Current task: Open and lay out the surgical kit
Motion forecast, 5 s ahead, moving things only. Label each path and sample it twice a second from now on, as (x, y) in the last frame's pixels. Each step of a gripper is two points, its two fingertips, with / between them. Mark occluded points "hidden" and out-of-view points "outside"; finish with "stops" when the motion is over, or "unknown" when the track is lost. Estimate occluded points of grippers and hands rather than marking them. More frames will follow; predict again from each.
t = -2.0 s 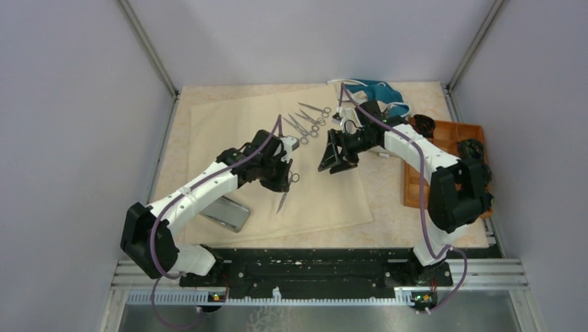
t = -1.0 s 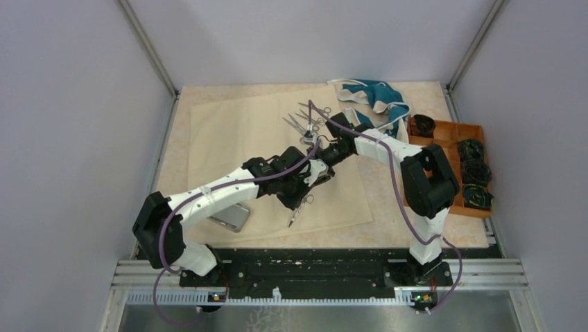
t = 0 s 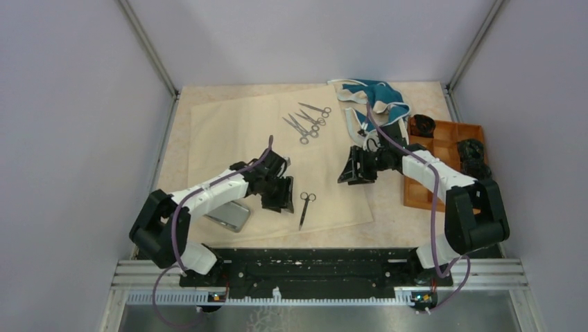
steel surgical scissors: (306, 208) (306, 208) (306, 208) (305, 208) (302, 208) (298, 207) (295, 207) (297, 199) (307, 146) (305, 129) (298, 136)
robot's left gripper: (282, 210)/(293, 211) (299, 206)/(307, 208) (302, 209)/(308, 211) (303, 209)/(305, 210) (299, 207)/(299, 208) (295, 206)/(296, 206) (294, 209)/(294, 209) (290, 205)/(295, 209) (269, 125)/(295, 130) (261, 136)/(286, 143) (255, 139)/(280, 148)
robot's right gripper: (339, 181)/(348, 183) (340, 186)/(349, 188) (340, 186)/(349, 188) (340, 188)/(349, 190) (336, 188)/(345, 192) (312, 189)/(320, 192) (302, 193)/(304, 194) (300, 193)/(300, 193) (310, 146)/(310, 146) (298, 126)/(298, 126) (295, 132)/(295, 132)

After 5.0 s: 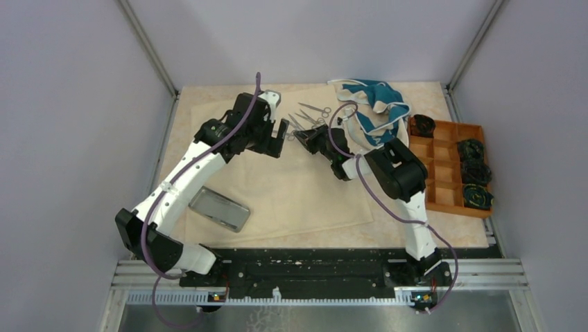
steel surgical scissors: (298, 137) (293, 144) (290, 147) stops
long steel tweezers: (220, 220) (220, 220) (220, 220) (220, 220) (220, 220) (220, 220) (219, 220) (219, 220) (221, 215) (223, 202) (224, 201)
short steel tweezers: (224, 223) (224, 223) (224, 223) (224, 223) (224, 223) (224, 223) (224, 223) (223, 223) (225, 217) (227, 204) (228, 202)
robot's left gripper: (255, 140)/(280, 148) (253, 140)/(279, 149) (253, 141)/(279, 150) (250, 140)/(276, 148) (214, 180)/(236, 171) (219, 214)/(224, 206) (221, 208)/(224, 201) (215, 218)/(220, 210) (219, 213)/(223, 207) (220, 211)/(225, 204) (221, 206)/(225, 199)
robot's right gripper: (295, 133)/(295, 133) (298, 143)/(298, 143) (298, 145)/(300, 148) (296, 144)/(302, 151) (318, 139)/(329, 139) (332, 157)/(343, 155) (329, 166)/(340, 162) stops

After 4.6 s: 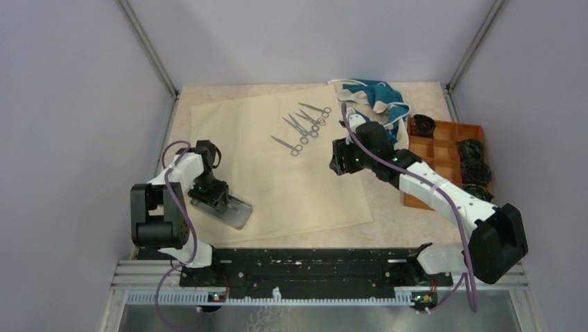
long steel tweezers: (223, 201) (224, 201) (224, 201) (234, 189) (250, 169) (266, 150) (266, 148) (266, 149) hidden hidden (275, 156)
robot's left gripper: (220, 211)/(225, 202) (221, 205)/(225, 199) (222, 204)/(224, 201) (221, 202)/(222, 200) (257, 157)/(257, 156) (271, 150)/(271, 149) (270, 150)/(271, 149) (229, 157)/(242, 139) (211, 183)/(228, 166) (213, 181)/(230, 165) (216, 201)/(223, 194)
robot's right gripper: (331, 165)/(343, 161) (331, 166)/(343, 162) (331, 167)/(343, 162) (326, 169)/(337, 165) (292, 177)/(299, 167) (281, 166)/(286, 160) (277, 160)/(277, 160) (278, 157)/(278, 157) (283, 159)/(283, 158) (283, 161)/(285, 158) (289, 150)/(298, 142)

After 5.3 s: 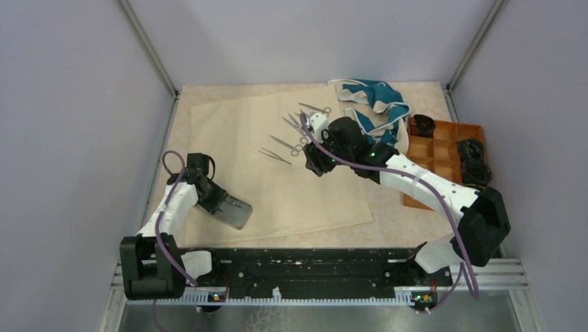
short steel tweezers: (230, 201) (230, 201) (229, 201) (225, 197) (245, 180) (249, 176) (252, 174) (260, 171) (269, 168) stops
robot's left gripper: (221, 209)/(227, 202) (223, 203)/(227, 198) (224, 200)/(226, 198) (224, 200)/(224, 200) (243, 174)/(243, 174) (245, 171)/(245, 171) (242, 175)/(248, 164) (203, 182)/(220, 164) (197, 188)/(216, 172) (198, 187)/(217, 172) (204, 193)/(216, 184)
robot's right gripper: (307, 164)/(316, 155) (311, 168)/(320, 159) (311, 168)/(319, 160) (307, 172)/(315, 164) (280, 181)/(290, 174) (256, 185)/(262, 179) (255, 179)/(255, 179) (268, 176)/(268, 176) (278, 173)/(278, 172) (277, 170)/(277, 170) (276, 171)/(282, 164)

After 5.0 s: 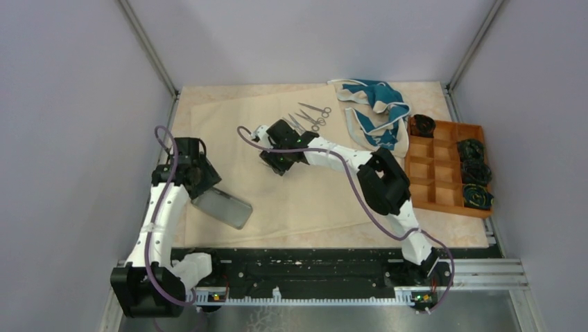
short steel tweezers: (220, 194) (220, 194) (219, 194) (219, 194) (219, 194) (218, 194) (217, 194) (220, 195) (253, 202) (252, 197) hidden
robot's left gripper: (202, 191)/(216, 181) (214, 200)/(217, 197) (209, 196)/(211, 193) (212, 193)/(213, 192) (212, 194)/(215, 189) (211, 196)/(211, 194) (210, 194)/(210, 194) (224, 193)/(224, 193) (250, 198)/(250, 198) (251, 196)/(251, 196) (239, 194)/(249, 172)
robot's right gripper: (275, 172)/(281, 164) (295, 169)/(302, 161) (308, 175)/(315, 167) (309, 171)/(316, 164) (309, 171)/(316, 164) (308, 171)/(315, 165) (308, 172)/(314, 165) (299, 196)/(303, 176) (269, 214)/(268, 197) (262, 202)/(262, 197) (256, 199)/(256, 197)

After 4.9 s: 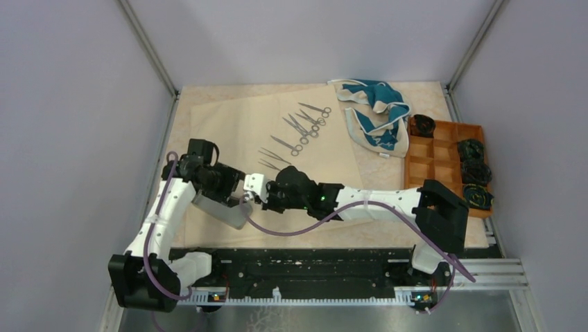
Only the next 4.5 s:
robot's left gripper: (245, 200)/(251, 183) (203, 158)/(222, 137) (194, 149)/(220, 137) (200, 145)/(228, 138) (198, 145)/(226, 137) (197, 145)/(226, 137) (194, 142)/(224, 134) (197, 140)/(226, 131) (183, 112)/(214, 106) (189, 95)/(220, 91)
robot's right gripper: (258, 200)/(258, 198) (260, 179)/(260, 179) (266, 181)/(266, 181) (267, 178)/(268, 178) (266, 175)/(270, 177) (266, 173)/(275, 177) (270, 174)/(287, 178) (311, 149)/(337, 145) (372, 131)/(406, 131) (403, 124)/(440, 130)

